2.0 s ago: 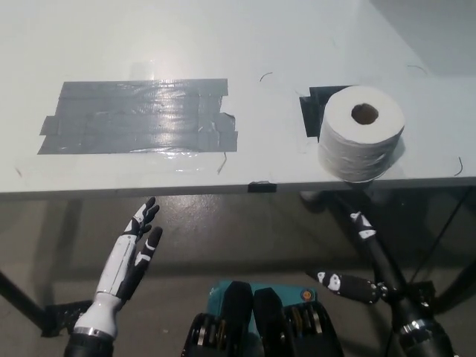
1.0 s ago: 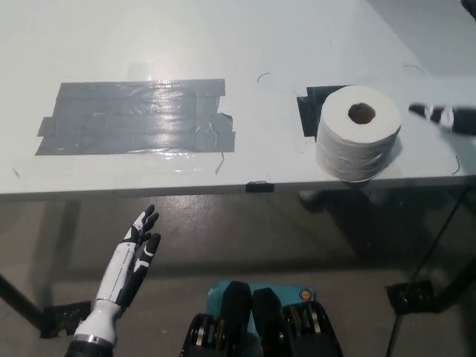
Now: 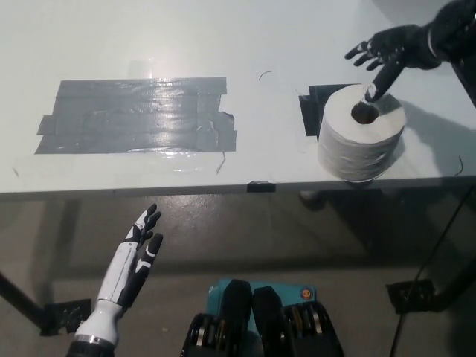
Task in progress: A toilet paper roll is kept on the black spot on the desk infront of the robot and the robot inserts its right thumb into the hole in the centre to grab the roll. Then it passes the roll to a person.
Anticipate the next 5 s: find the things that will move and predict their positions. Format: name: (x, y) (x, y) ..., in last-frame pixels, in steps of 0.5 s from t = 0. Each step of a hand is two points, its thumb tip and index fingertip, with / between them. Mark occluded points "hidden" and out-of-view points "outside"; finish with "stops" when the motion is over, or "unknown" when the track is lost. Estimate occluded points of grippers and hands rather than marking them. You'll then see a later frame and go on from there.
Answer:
white toilet paper roll: (361, 134) (361, 134) (361, 134) (361, 134) (361, 134) (361, 134) (361, 134) (361, 133) (360, 129) (363, 123) (372, 118)
left robot hand: (159, 234)/(155, 205) (162, 234)/(158, 202) (164, 233)/(160, 201) (165, 230)/(161, 199) (165, 230)/(161, 198) (165, 230)/(162, 198) (166, 229)/(162, 197) (166, 227)/(163, 195) (167, 224)/(164, 192) (168, 222)/(165, 190) (170, 215)/(167, 185)
right robot hand: (362, 107)/(346, 57) (359, 109)/(343, 54) (373, 114)/(355, 65) (370, 109)/(351, 60) (370, 108)/(353, 57) (368, 112)/(353, 61) (363, 122)/(347, 75) (359, 123)/(349, 79) (358, 117)/(351, 81) (371, 112)/(368, 88) (385, 123)/(380, 107)

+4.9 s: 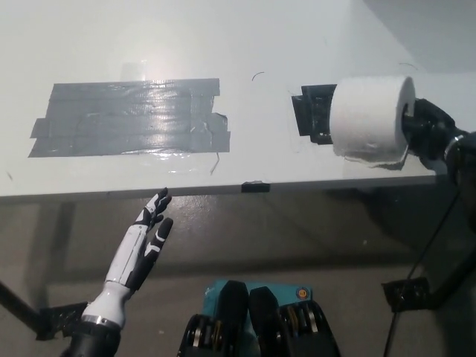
white toilet paper roll: (371, 119) (376, 112) (378, 115) (374, 104) (373, 80) (374, 0) (361, 2) (325, 21) (313, 48) (310, 51) (303, 45)
left robot hand: (170, 219)/(166, 189) (174, 199)/(171, 169) (179, 202)/(176, 172) (185, 209)/(178, 178) (190, 213)/(178, 180) (193, 195)/(182, 159) (200, 198)/(183, 160) (203, 200)/(184, 162) (204, 202)/(184, 163) (206, 198)/(187, 158) (212, 187)/(194, 145)
right robot hand: (386, 123)/(382, 105) (382, 123)/(373, 115) (385, 127)/(372, 121) (381, 118)/(367, 119) (377, 96)/(364, 105) (376, 16)/(357, 36) (364, 18)/(351, 33) (336, 27)/(344, 19) (319, 50)/(338, 30) (316, 56)/(333, 21) (306, 51)/(318, 1)
human hand: outside outside outside outside outside outside (233, 87)/(255, 149) (238, 75)/(264, 143) (244, 53)/(268, 132) (248, 54)/(274, 107) (246, 63)/(271, 91)

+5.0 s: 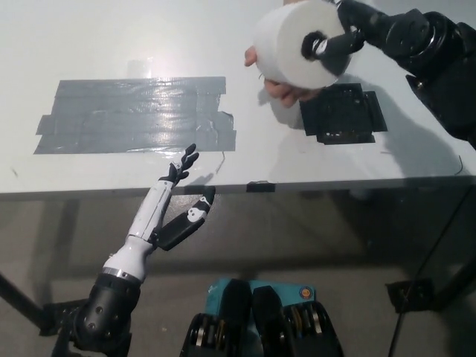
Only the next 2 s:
white toilet paper roll: (303, 45) (293, 40) (272, 0) hidden hidden
left robot hand: (212, 187)/(194, 145) (215, 181)/(199, 139) (217, 181)/(202, 140) (217, 179)/(200, 141) (197, 198)/(187, 166)
right robot hand: (306, 51)/(318, 1) (299, 34)/(312, 0) outside (361, 32)/(416, 0) (339, 222)/(369, 135)
human hand: (246, 63)/(271, 91) (234, 68)/(261, 91) (230, 1)/(249, 24) outside outside

